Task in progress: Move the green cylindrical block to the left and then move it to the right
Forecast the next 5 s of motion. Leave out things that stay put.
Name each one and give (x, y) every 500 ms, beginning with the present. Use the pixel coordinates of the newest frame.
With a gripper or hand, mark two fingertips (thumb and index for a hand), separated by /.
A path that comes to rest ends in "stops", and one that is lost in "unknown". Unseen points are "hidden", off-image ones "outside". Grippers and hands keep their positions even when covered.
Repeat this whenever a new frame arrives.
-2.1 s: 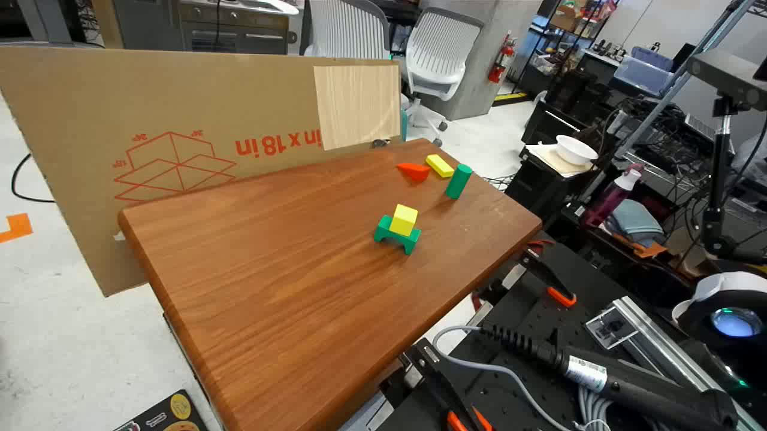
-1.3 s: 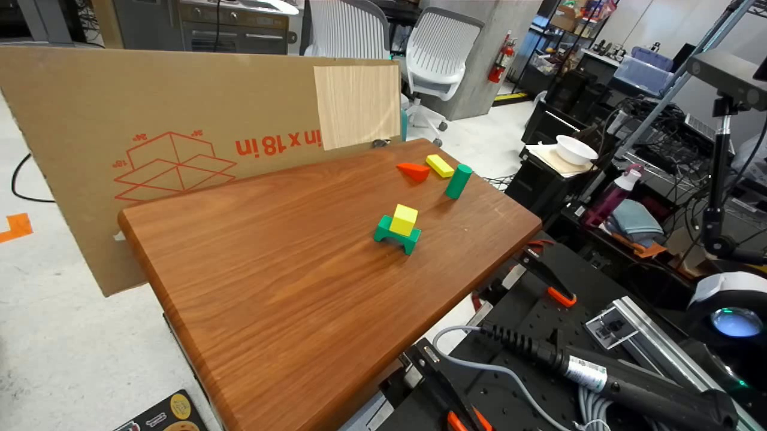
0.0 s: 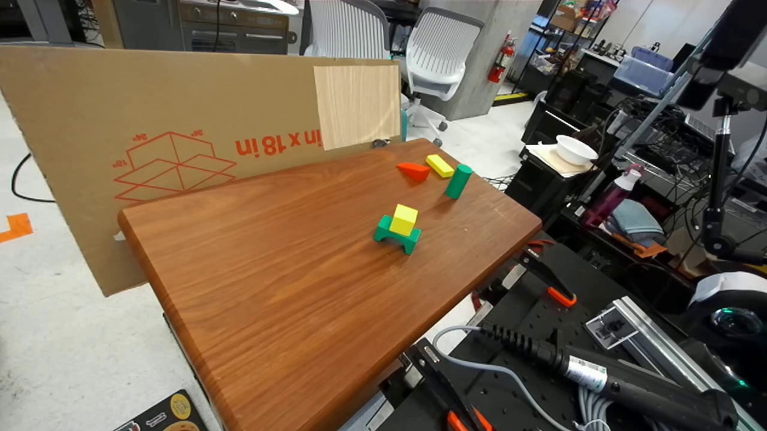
green cylindrical block: (458, 182) (458, 182) (458, 182) (458, 182) (458, 182) (458, 182) (458, 182) (456, 184) (453, 186) (450, 187) (450, 206)
human hand: outside (744, 160)/(730, 159) (714, 162)/(699, 160) (705, 163)/(689, 163) (719, 170)/(703, 171) (743, 177)/(728, 178) (746, 178)/(730, 178) (748, 177)/(732, 176) (761, 180)/(747, 176) outside outside
gripper: (705, 89)/(693, 106) (573, 152)/(554, 172) (510, 169)/(485, 183) (478, 161)/(452, 173) (460, 164)/(434, 176) (458, 170)/(433, 182) (462, 179)/(437, 191) (458, 187)/(443, 195) (456, 190)/(447, 195) (451, 191)/(443, 197) (449, 220)/(443, 228)

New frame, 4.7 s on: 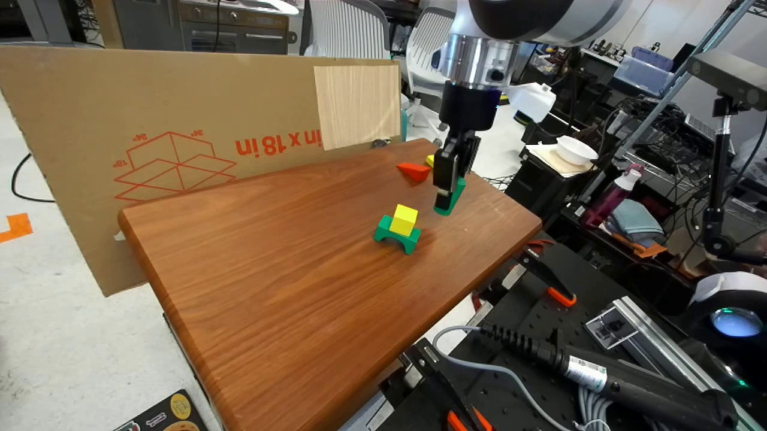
green cylindrical block: (449, 196) (451, 214) (453, 223) (458, 221) stops
gripper: (449, 200)/(443, 207) (447, 229)/(441, 238) (459, 223)/(452, 233) (465, 213)/(449, 233) (483, 163)/(456, 180) (503, 141)/(475, 151) (504, 141)/(477, 150) (502, 144)/(476, 155) (489, 161)/(469, 177) (479, 184)/(466, 208) (466, 183)/(453, 211)

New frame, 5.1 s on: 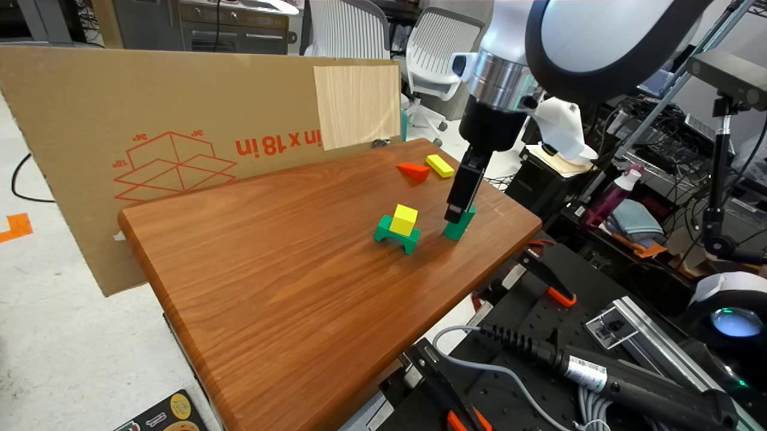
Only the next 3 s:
green cylindrical block: (459, 220) (459, 220) (463, 213) (472, 190) (470, 178) (454, 182) (453, 182)
human hand: outside outside outside (740, 194)/(723, 194) (712, 207)/(692, 208) (751, 196)/(735, 194) outside
gripper: (465, 190)/(452, 219) (463, 208)/(451, 233) (461, 212)/(455, 222) (477, 188)/(468, 194) (471, 181)/(461, 185) (457, 183)/(444, 187) (464, 151)/(437, 159)

